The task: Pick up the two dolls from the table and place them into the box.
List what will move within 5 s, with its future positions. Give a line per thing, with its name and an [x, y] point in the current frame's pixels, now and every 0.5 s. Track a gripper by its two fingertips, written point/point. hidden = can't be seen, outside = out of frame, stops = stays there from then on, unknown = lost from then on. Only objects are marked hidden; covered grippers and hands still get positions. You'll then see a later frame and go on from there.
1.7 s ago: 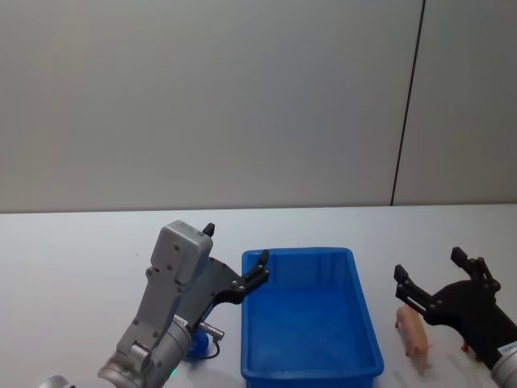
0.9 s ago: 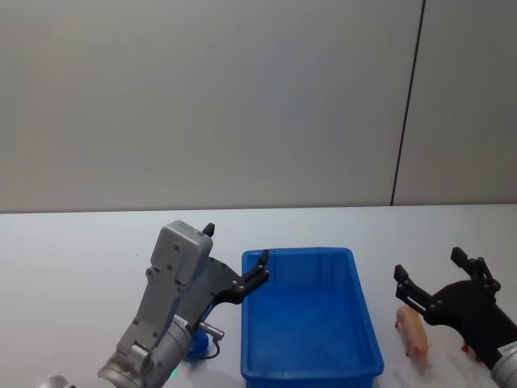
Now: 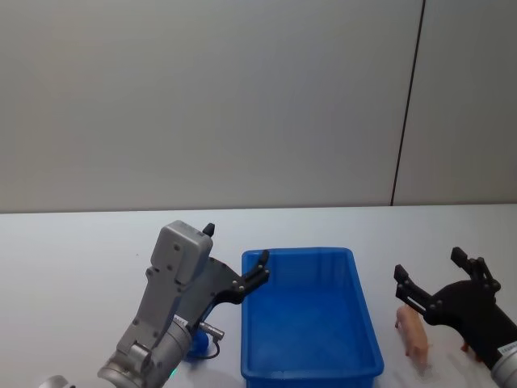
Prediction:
brown toy lion: [479, 331] [479, 331] [479, 331] [479, 331] [479, 331] [479, 331] [465, 312] [440, 280] [395, 310] [349, 340] [331, 352]
robot's right gripper: [398, 271]/[451, 253] [411, 274]/[466, 259] [436, 287]/[492, 275] [450, 306]/[505, 295] [450, 320]/[503, 309] [461, 330]/[495, 324] [464, 317]/[486, 312] [431, 286]/[454, 279] [374, 276]/[394, 266] [311, 291]/[339, 273] [306, 300]/[350, 275]

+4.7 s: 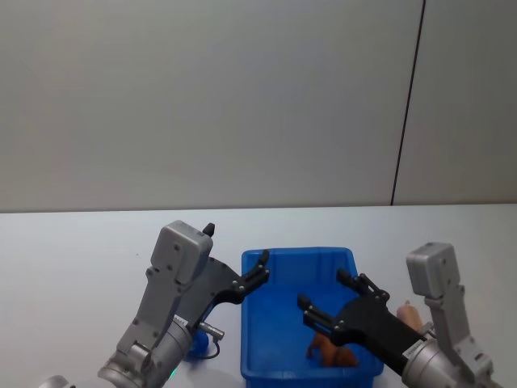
brown toy lion: [331, 352] [331, 352] [331, 352] [331, 352] [331, 352] [331, 352] [331, 352] [331, 352] [331, 352] [324, 353] [319, 341]
pink toy pig: [413, 333] [413, 333] [413, 333] [413, 333] [413, 333] [408, 324] [396, 302] [384, 280] [356, 261] [300, 330] [288, 320]
robot's right gripper: [301, 298]/[335, 275] [320, 297]/[366, 272] [369, 294]/[420, 274] [397, 308]/[449, 292] [401, 326]/[452, 311] [397, 337]/[436, 325] [400, 336]/[418, 330] [392, 299]/[410, 293] [353, 272]/[371, 264] [321, 278]/[356, 262] [349, 270]/[398, 253]

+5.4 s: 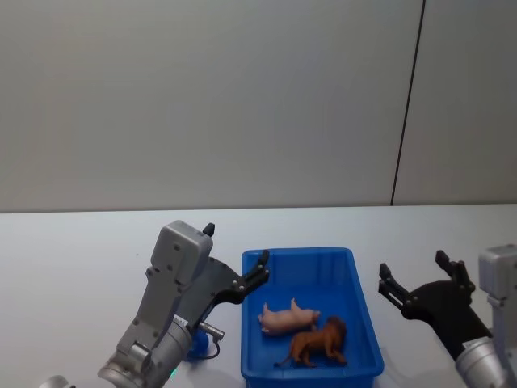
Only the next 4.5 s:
round blue toy: [192, 343] [192, 343] [192, 343] [192, 343] [192, 343] [193, 337] [194, 321] [195, 306] [233, 304] [280, 305]
robot's left gripper: [210, 227]/[261, 253] [200, 234]/[251, 259] [175, 258]/[226, 280] [163, 289]/[211, 309] [163, 311]/[208, 330] [177, 325]/[208, 339] [185, 333]/[198, 340] [186, 309]/[195, 314] [211, 264]/[218, 269] [245, 239]/[265, 254]
robot's right gripper: [381, 269]/[434, 255] [398, 268]/[452, 256] [402, 268]/[457, 257] stops

